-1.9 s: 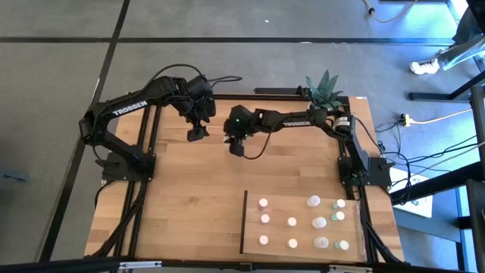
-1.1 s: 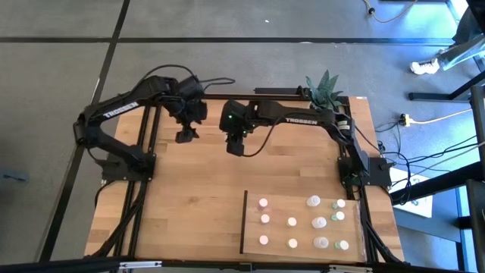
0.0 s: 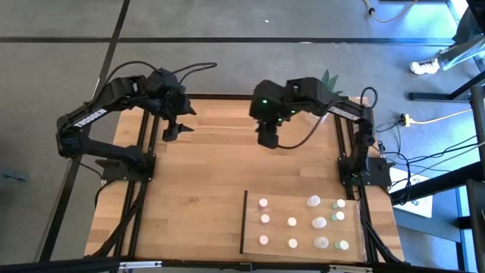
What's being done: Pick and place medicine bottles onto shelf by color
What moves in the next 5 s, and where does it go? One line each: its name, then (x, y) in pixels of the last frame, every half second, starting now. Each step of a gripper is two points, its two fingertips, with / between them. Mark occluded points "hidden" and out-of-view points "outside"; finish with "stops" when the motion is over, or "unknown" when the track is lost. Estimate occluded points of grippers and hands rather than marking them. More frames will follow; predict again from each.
small white-capped yellow bottle: hidden (273, 136) (276, 152) (292, 178) (292, 196) (289, 200) stops
robot's left gripper: (195, 115)/(193, 130) (199, 113)/(196, 129) (201, 114)/(198, 129) (210, 126)/(203, 141) (213, 134)/(206, 150) stops
robot's right gripper: (256, 132)/(257, 125) (270, 139)/(272, 132) (271, 155)/(274, 148) (290, 181)/(291, 174) (291, 200)/(289, 192) (287, 205)/(284, 198) stops

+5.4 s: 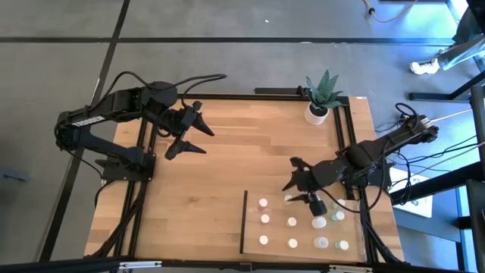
robot's left gripper: (214, 136)/(206, 152) (211, 126)/(209, 140) (180, 118)/(180, 123) (150, 119)/(150, 120) (152, 123)/(152, 123) (169, 126)/(169, 126) (174, 129)/(174, 129) (183, 132)/(183, 132) (191, 137)/(191, 137) (193, 140)/(193, 140) (193, 139)/(193, 140)
robot's right gripper: (287, 202)/(283, 192) (284, 159)/(284, 156) (288, 136)/(288, 135) (290, 133)/(290, 133) (303, 137)/(303, 137) (316, 140)/(316, 140) (332, 144)/(332, 144) (324, 141)/(324, 141) (312, 144)/(312, 144) (309, 139)/(309, 139) (309, 139)/(309, 139)

